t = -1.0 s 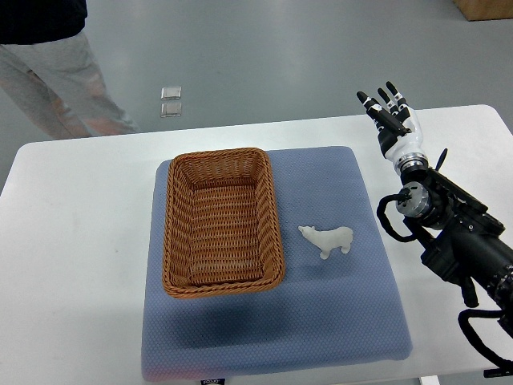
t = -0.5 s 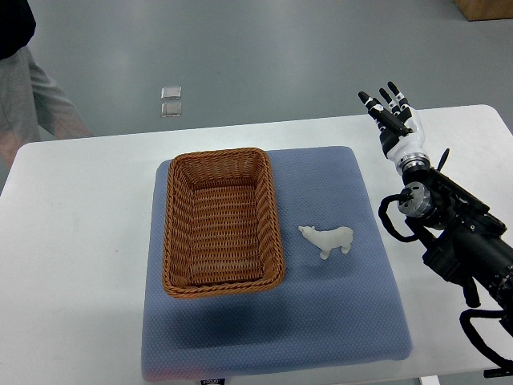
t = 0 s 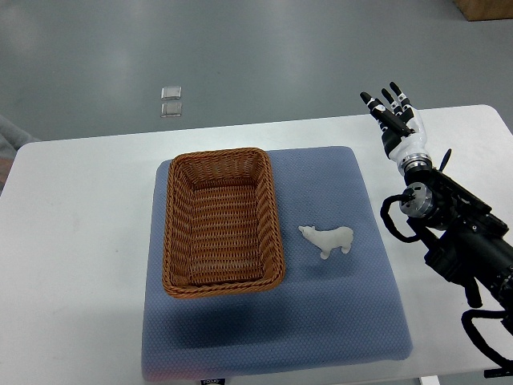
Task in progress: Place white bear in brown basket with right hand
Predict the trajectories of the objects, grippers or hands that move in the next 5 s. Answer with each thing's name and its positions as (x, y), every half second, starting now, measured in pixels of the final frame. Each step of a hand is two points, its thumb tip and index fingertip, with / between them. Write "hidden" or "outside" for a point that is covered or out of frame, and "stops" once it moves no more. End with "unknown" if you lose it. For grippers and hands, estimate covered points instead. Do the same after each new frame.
white toy bear: (327, 240) (327, 240) (327, 240) (327, 240) (327, 240) (327, 240) (327, 240) (326, 240) (327, 241) (326, 231) (296, 187)
white and black robot hand: (362, 95)/(392, 83) (386, 91)/(418, 77) (372, 91)/(390, 43) (359, 147)/(336, 89) (372, 199)/(331, 156) (362, 239)/(313, 202) (347, 253)/(304, 219) (341, 256)/(305, 226) (338, 253)/(312, 230) (334, 240)/(314, 221) (305, 196)/(284, 177)

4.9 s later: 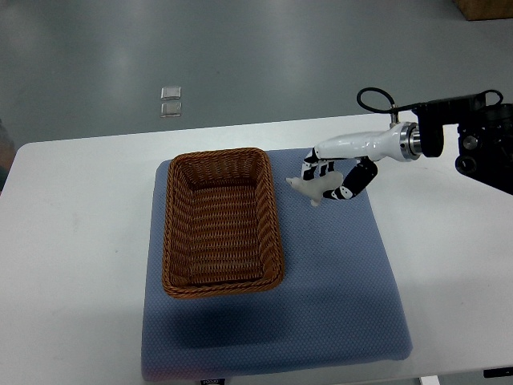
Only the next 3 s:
white toy bear: (317, 186) (216, 189) (215, 212) (214, 234) stops
white and black robot hand: (325, 195)/(305, 176) (228, 198)/(203, 181) (227, 220)/(202, 204) (227, 242)/(201, 228) (240, 248)/(188, 224) (238, 181)/(195, 133) (296, 85)/(311, 30)

